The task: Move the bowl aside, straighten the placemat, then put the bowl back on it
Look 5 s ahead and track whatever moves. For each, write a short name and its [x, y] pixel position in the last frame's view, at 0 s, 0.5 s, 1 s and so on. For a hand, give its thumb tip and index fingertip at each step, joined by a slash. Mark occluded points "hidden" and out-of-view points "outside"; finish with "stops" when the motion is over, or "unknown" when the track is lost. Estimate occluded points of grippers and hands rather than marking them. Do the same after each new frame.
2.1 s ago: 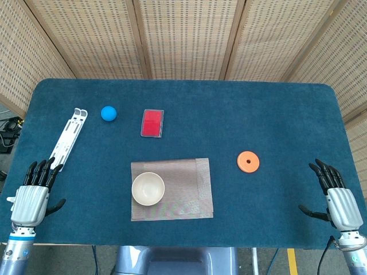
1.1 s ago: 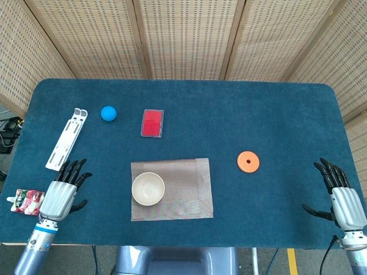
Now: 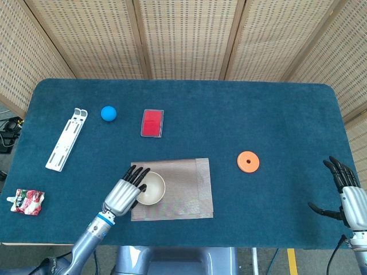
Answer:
cream bowl: [149, 188] [149, 183] [130, 172] [95, 164] [77, 171] [74, 177] stops
left robot hand: [138, 201]/[144, 191] [139, 197]/[141, 192] [118, 186]/[120, 181] [83, 178]/[84, 173] [67, 186]/[70, 177] [73, 196]/[78, 173] [97, 202]/[103, 184] [118, 207]/[123, 196] [131, 208]/[134, 203] [129, 215]/[134, 209] [130, 217]/[134, 212]

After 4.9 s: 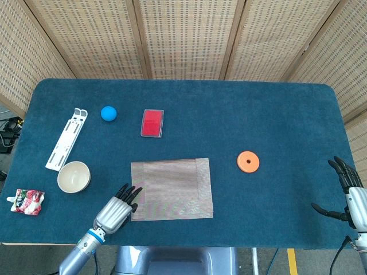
beige woven placemat: [171, 190] [171, 190] [172, 189] [172, 188] [172, 188] [171, 188] [170, 185] [170, 164] stops
left robot hand: [130, 217]/[134, 211] [131, 218]/[135, 213] [132, 218]/[136, 213] [135, 217]/[137, 213] [134, 216]/[136, 211] [134, 195]/[136, 191] [134, 156]/[135, 151] [127, 123]/[128, 119] [112, 132]/[118, 99] [95, 159]/[96, 125] [69, 183]/[67, 148]
right robot hand: [311, 204]/[329, 161] [311, 204]/[329, 161] [311, 205]/[328, 161] [310, 206]/[326, 162] [310, 206]/[326, 163] [312, 205]/[329, 162] [317, 199]/[334, 158] [322, 197]/[342, 157] [324, 201]/[343, 162] [315, 204]/[331, 163] [306, 208]/[318, 167]

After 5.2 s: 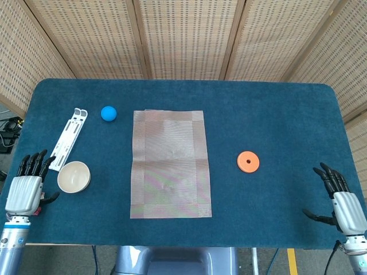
right robot hand: [303, 210]/[313, 168] [247, 225]/[241, 183] [210, 221]/[204, 181] [206, 223]/[198, 184] [207, 222]/[199, 182] [206, 222]/[200, 184] [204, 221]/[200, 184] [203, 216]/[200, 181] [202, 207]/[201, 176] [203, 200]/[202, 182] [203, 199]/[203, 193]

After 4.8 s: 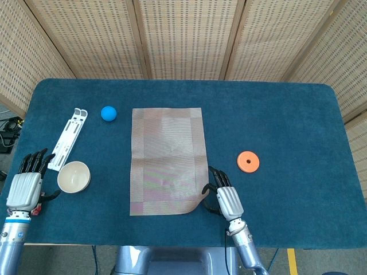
beige woven placemat: [169, 161] [169, 161] [169, 161] [174, 161] [192, 166] [212, 166] [224, 166] stops
left robot hand: [60, 191]/[55, 154] [61, 191]/[56, 155] [61, 191]/[56, 155] [61, 191]/[56, 155] [62, 191]/[58, 155] [64, 191]/[60, 156] [70, 188]/[68, 152] [91, 173]/[97, 139] [124, 165]/[136, 135] [147, 157]/[158, 138] [160, 157]/[172, 140]
right robot hand: [203, 199]/[202, 192] [204, 198]/[204, 194] [206, 196]/[206, 193] [219, 194]/[219, 190] [249, 185]/[248, 181] [275, 169]/[275, 162] [295, 165]/[298, 142] [304, 175]/[322, 141] [310, 175]/[333, 139] [316, 171]/[342, 136] [320, 170]/[349, 135]

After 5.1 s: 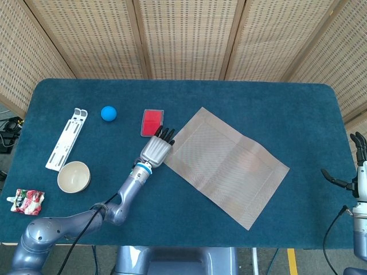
beige woven placemat: [224, 166] [225, 166] [225, 166] [229, 166] [228, 166] [224, 166] [213, 169] [205, 176] [201, 183] [201, 186] [200, 187]
left robot hand: [162, 157]/[174, 141] [165, 156]/[175, 144] [165, 156]/[173, 145] [169, 152]/[175, 144] [170, 150]/[174, 144] [166, 151]/[170, 145] [155, 163]/[159, 158] [151, 188]/[154, 183] [152, 211]/[157, 207] [151, 220]/[159, 214] [146, 223]/[159, 212]
right robot hand: [321, 170]/[350, 135] [323, 168]/[353, 134] [324, 168]/[354, 134] [323, 168]/[354, 134] [322, 168]/[353, 134] [323, 169]/[355, 134] [323, 172]/[355, 136] [319, 176]/[350, 140] [316, 180]/[346, 143] stops

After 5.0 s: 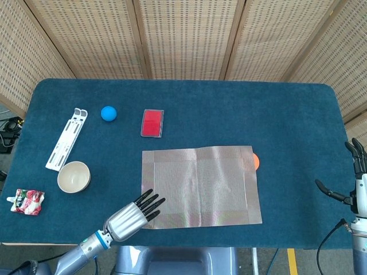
cream bowl: [74, 177] [74, 177] [74, 177] [74, 177] [74, 177] [76, 176] [88, 174] [115, 169] [160, 176] [196, 184] [201, 184]
left robot hand: [146, 223]/[159, 212] [107, 210]/[122, 188] [71, 197]/[74, 185] [60, 195]/[61, 188] [64, 192]/[65, 188] [66, 192]/[67, 188] [78, 190]/[78, 186] [103, 185]/[104, 181] [146, 188]/[149, 184] [181, 192]/[187, 184] [177, 197]/[193, 175]
right robot hand: [315, 180]/[345, 143] [313, 182]/[340, 144] [309, 185]/[336, 146] [309, 185]/[335, 147] [309, 185]/[336, 147] [310, 185]/[336, 147] [311, 185]/[338, 146] [313, 184]/[341, 146] [317, 182]/[346, 144] [320, 180]/[350, 143] [320, 180]/[350, 143]

